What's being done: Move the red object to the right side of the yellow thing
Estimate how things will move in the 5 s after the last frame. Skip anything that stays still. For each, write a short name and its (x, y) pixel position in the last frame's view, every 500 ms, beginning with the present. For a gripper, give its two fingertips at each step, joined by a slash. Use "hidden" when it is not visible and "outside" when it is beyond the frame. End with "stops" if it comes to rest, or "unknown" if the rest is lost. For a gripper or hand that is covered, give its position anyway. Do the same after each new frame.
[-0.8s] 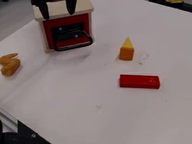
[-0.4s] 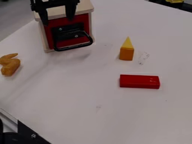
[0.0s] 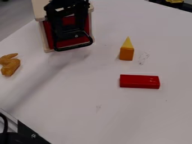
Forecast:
red rectangular block: (140, 81) (140, 81) (140, 81) (140, 81) (140, 81) (138, 81) (140, 74) (146, 57) (153, 41) (170, 34) (171, 45)
black robot gripper: (59, 37)/(80, 29) (86, 53)/(100, 40) (110, 67)/(118, 52) (128, 79)/(134, 64) (141, 87)/(145, 72) (140, 88)/(144, 75) (140, 81)/(145, 71) (145, 64)/(153, 55) (149, 47)/(161, 40) (166, 40)/(180, 35) (168, 51)/(180, 47)

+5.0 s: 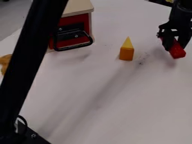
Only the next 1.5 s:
red rectangular block: (171, 45) (171, 50) (169, 52) (167, 53)
black robot gripper: (168, 51)/(180, 47) (166, 54)/(180, 52) (162, 53)/(180, 51) (159, 51)/(179, 50)

